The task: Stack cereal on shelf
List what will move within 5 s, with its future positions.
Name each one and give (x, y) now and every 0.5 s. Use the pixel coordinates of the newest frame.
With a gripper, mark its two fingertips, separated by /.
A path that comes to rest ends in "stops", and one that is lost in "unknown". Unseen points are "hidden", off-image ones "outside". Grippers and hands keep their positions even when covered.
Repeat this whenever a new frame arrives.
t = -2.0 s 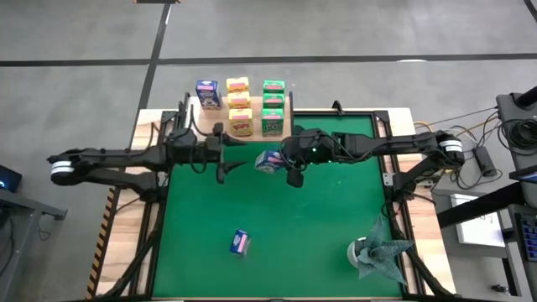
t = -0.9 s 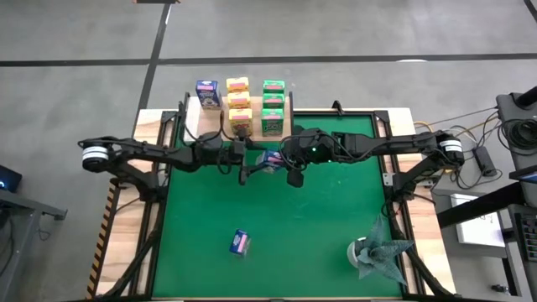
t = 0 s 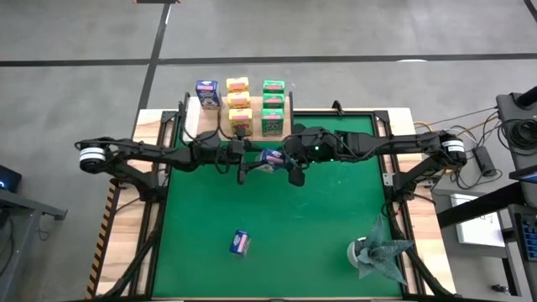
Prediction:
blue carton: (270, 159) (243, 158) (221, 135) (212, 122) (204, 113) (202, 117) stops
robot's left gripper: (267, 151)/(268, 161) (237, 149)/(236, 160) (200, 114)/(207, 122) (196, 109)/(205, 115) (196, 109)/(206, 114) (197, 110)/(209, 116) (191, 108)/(204, 114) (190, 102)/(204, 110) (192, 107)/(205, 117) stops
robot's right gripper: (275, 164)/(276, 150) (279, 156)/(281, 141) (279, 157)/(280, 142) (278, 156)/(279, 141) (278, 158)/(280, 143) (278, 163)/(279, 147) (278, 163)/(279, 147) (279, 164)/(279, 148) (281, 168)/(282, 153) stops

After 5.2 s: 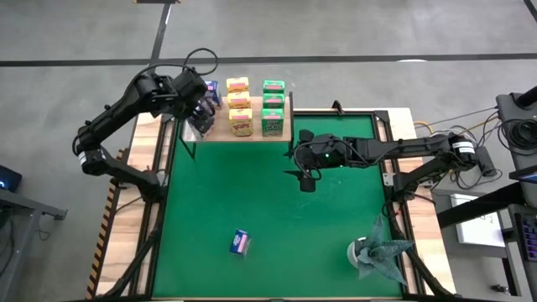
blue carton: (201, 119) (201, 119) (201, 119) (202, 119) (203, 118) (206, 118) (210, 115) (210, 108) stops
robot's left gripper: (192, 107)/(204, 117) (193, 106)/(204, 116) (193, 106)/(204, 116) (193, 106)/(204, 116) (194, 109)/(203, 117) (196, 108)/(202, 117) (208, 106)/(209, 117) (205, 99)/(205, 110) stops

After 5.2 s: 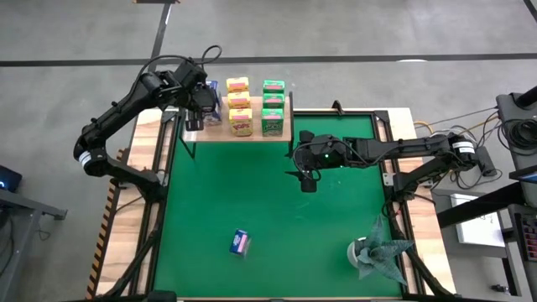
robot's left gripper: (206, 99)/(206, 110) (206, 97)/(207, 111) (208, 94)/(210, 108) (211, 99)/(211, 102) (209, 104)/(209, 104) (204, 102)/(204, 102) (205, 96)/(205, 96) (197, 81)/(197, 81) (193, 80)/(193, 80) stops

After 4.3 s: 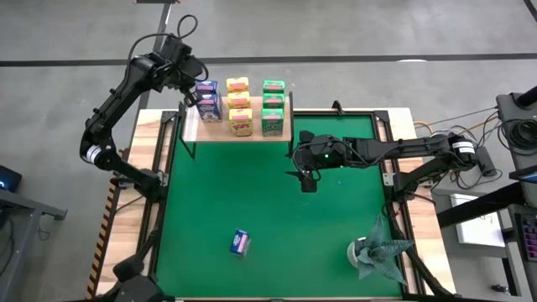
robot's left gripper: (192, 81)/(192, 81) (193, 83)/(193, 83) (194, 87)/(194, 87) (196, 88)/(196, 88) (193, 84)/(193, 84) (201, 85)/(201, 85) (207, 85)/(207, 85) (205, 85)/(205, 86) (208, 88)/(208, 88) (222, 118)/(222, 118) (223, 148)/(223, 148)

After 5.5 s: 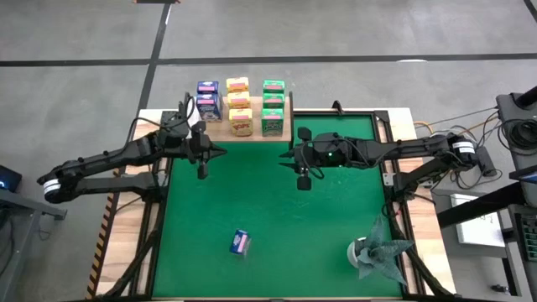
robot's left gripper: (226, 151)/(226, 151) (227, 150)/(227, 150) (227, 150)/(227, 150) (227, 150)/(227, 150) (227, 150)/(227, 150) (227, 150)/(227, 150) (228, 150)/(228, 150) (228, 150)/(228, 150) (228, 150)/(228, 150) (228, 149)/(228, 149) (226, 126)/(226, 126)
robot's right gripper: (278, 163)/(279, 157) (276, 148)/(276, 148) (275, 136)/(275, 136) (260, 131)/(260, 131) (250, 116)/(250, 116) (251, 109)/(251, 109) (253, 112)/(253, 112) (251, 114)/(251, 114) (251, 113)/(251, 113) (247, 100)/(247, 100) (255, 103)/(255, 103)

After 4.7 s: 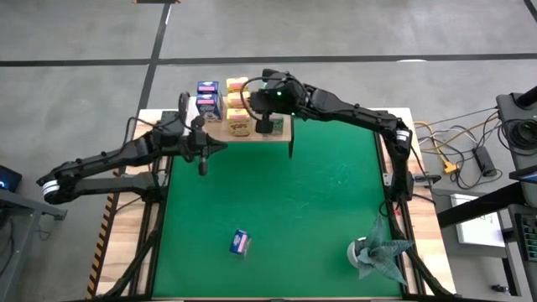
robot's left gripper: (228, 146)/(228, 146) (231, 116)/(231, 116) (244, 98)/(244, 98) (244, 100)/(244, 100) (242, 101)/(242, 101) (239, 99)/(239, 99) (244, 141)/(244, 141) (228, 195)/(228, 195) (231, 224)/(233, 225) (231, 238)/(242, 244) (231, 239)/(243, 246)
robot's right gripper: (248, 100)/(248, 100) (259, 113)/(259, 113) (277, 129)/(277, 129) (286, 132)/(286, 132) (285, 133)/(285, 132) (285, 133)/(285, 133) (286, 144)/(286, 144) (285, 148)/(285, 148) (283, 156)/(283, 156) (283, 162)/(283, 162) (283, 162)/(283, 162)

